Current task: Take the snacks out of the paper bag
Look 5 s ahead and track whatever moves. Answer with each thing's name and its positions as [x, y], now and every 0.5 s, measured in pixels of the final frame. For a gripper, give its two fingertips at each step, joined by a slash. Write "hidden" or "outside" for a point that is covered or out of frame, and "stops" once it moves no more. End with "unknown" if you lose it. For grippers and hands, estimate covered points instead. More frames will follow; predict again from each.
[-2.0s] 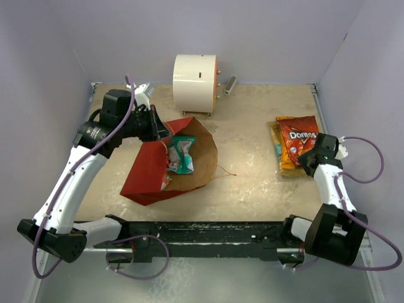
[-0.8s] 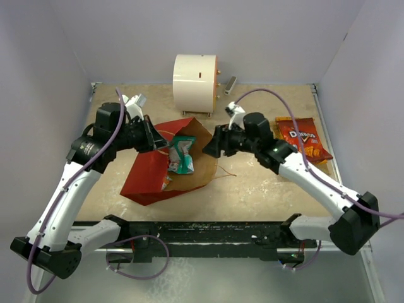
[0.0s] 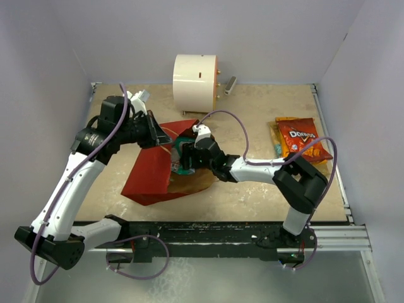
red paper bag: [170, 163] [169, 162] [167, 160] [161, 157] stops
teal snack pouch: [182, 155] [181, 156] [180, 155] [188, 147] [223, 128] [279, 114] [296, 129] [299, 130] [299, 132] [300, 132] [304, 132]
orange and white snack packet: hidden hidden [158, 179] [153, 175] stops
robot's right gripper: [181, 159]/[195, 156] [181, 154]/[185, 153] [181, 155]/[182, 154] [191, 151]/[191, 151] [226, 121]/[226, 121] [290, 115]/[291, 115] [306, 134]/[306, 134] [301, 136]/[301, 137] [295, 139]/[298, 144] [295, 138]/[304, 149] [273, 133]/[288, 140]

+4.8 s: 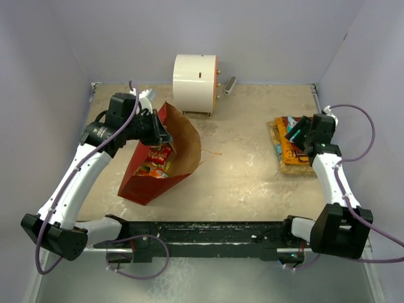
red paper bag: [160, 156] [161, 157] [160, 156] [161, 155] [150, 150] [160, 151] [161, 158] [162, 158] [162, 157] [163, 154] [162, 153]
orange and white snack packet: [152, 173] [153, 174] [152, 173] [155, 173] hidden [151, 165] [155, 170] [155, 170] [157, 170] [163, 170] [163, 169]
small red snack packet: [159, 153] [159, 153] [158, 152] [156, 150] [156, 143] [170, 143] [175, 148] [175, 148] [175, 148] [173, 144] [173, 143]
small yellow candy packet: hidden hidden hidden hidden hidden [145, 153] [151, 154] [152, 154] [154, 155] stops
multicoloured fruit candy packet: [157, 164] [157, 164] [156, 163] [156, 162] hidden [158, 149] [162, 155] stops
robot's left gripper: [172, 139]/[172, 139] [168, 139]/[168, 139] [166, 136]/[166, 136] [156, 119]/[156, 119] [137, 95]/[137, 95] [162, 134]/[162, 134] [168, 132]/[168, 132] [169, 132]/[169, 132] [176, 128]/[176, 128] [177, 129]/[177, 129] [172, 128]/[172, 128]
robot's right gripper: [287, 134]/[301, 144] [238, 137]/[251, 139] [204, 142]/[215, 141] [198, 149]/[207, 148] [176, 161]/[185, 159] [194, 168]/[205, 164] [185, 178]/[190, 162] [162, 182]/[169, 169] [163, 177]/[174, 173] [162, 173]/[167, 172] [167, 172]/[167, 171]

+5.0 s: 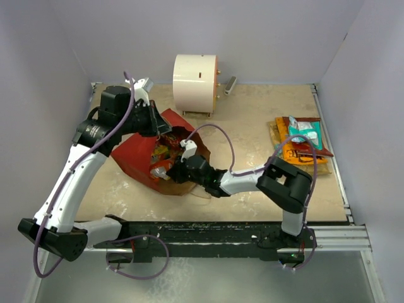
orange and white snack packet: [163, 169] [176, 169] [214, 149] [252, 134] [254, 132] [255, 139] stops
small yellow candy packet: [156, 158] [153, 163] [152, 165] stops
robot's left gripper: [171, 128]/[171, 128] [169, 128]/[169, 128] [166, 127]/[166, 127] [168, 128]/[168, 128] [170, 130]/[170, 130] [170, 131]/[170, 131] [168, 130]/[168, 130] [167, 130]/[167, 130] [168, 132]/[168, 132] [167, 133]/[167, 133] [164, 132]/[164, 132]
robot's right gripper: [168, 171]/[168, 171] [184, 170]/[184, 170] [224, 149]/[225, 149] [255, 134]/[256, 134] [256, 130]/[256, 130] [257, 152]/[265, 156] [230, 151]/[240, 150] [182, 172]/[189, 157] [165, 157]/[173, 142] [161, 147]/[168, 135] [162, 139]/[162, 139]

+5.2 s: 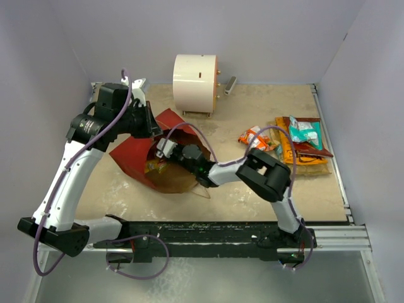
orange and white snack packet: [257, 141] [257, 141] [257, 141] [257, 141] [256, 142] [254, 143] [251, 144] stops
small red snack packet: hidden [183, 174] [227, 145] hidden [252, 134] hidden [256, 140] [257, 140] [260, 141] stops
robot's right gripper: [165, 144]/[165, 144] [181, 170]/[181, 170] [226, 147]/[226, 147] [260, 124]/[260, 124] [251, 128]/[251, 128] [245, 139]/[245, 139] [252, 137]/[252, 137] [250, 137]/[257, 135] [228, 129]/[241, 124] [185, 188]/[191, 174] [161, 186]/[162, 169]

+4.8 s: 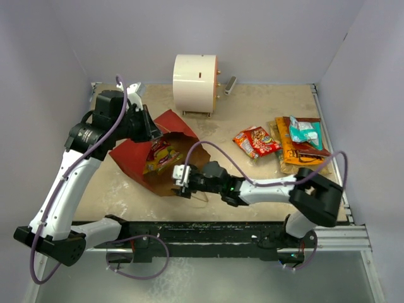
small yellow candy packet: [150, 166] [148, 167] hidden hidden hidden hidden [208, 158] [222, 143] [249, 129] [265, 130] [271, 133]
robot's right gripper: [171, 189]/[174, 172] [152, 185]/[151, 169] [150, 175]/[149, 160] [148, 169]/[148, 165] [158, 171]/[158, 169] [189, 178]/[189, 176] [211, 170]/[212, 169] [230, 143]/[231, 142] [255, 139]/[257, 139] [272, 135]/[273, 135] [269, 139]/[273, 140]

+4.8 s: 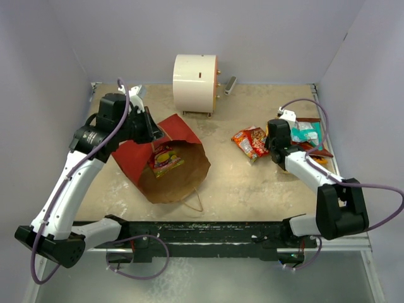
red paper bag: [162, 159] [162, 159] [162, 159] [162, 159] [162, 159] [161, 160] [157, 162] [157, 160] [153, 150] [153, 141] [154, 149]
multicoloured fruit candy packet: [165, 160] [165, 160] [165, 160] [165, 160] [165, 160] [164, 160] [160, 160] [157, 158] hidden hidden hidden
robot's left gripper: [164, 134]/[164, 134] [162, 136]/[162, 136] [161, 137]/[161, 137] [161, 137]/[161, 137] [161, 137]/[161, 137] [163, 139]/[163, 139] [151, 149]/[151, 149] [155, 147]/[155, 147] [156, 146]/[156, 146] [157, 144]/[157, 144] [157, 139]/[157, 139]
robot's right gripper: [272, 140]/[273, 141] [264, 135]/[277, 139] [248, 145]/[263, 147] [204, 160]/[217, 154] [178, 186]/[187, 170] [170, 189]/[175, 171] [163, 179]/[162, 162] [158, 169]/[155, 154] [155, 156]/[153, 144] [158, 143]/[157, 142] [161, 151]/[161, 151]

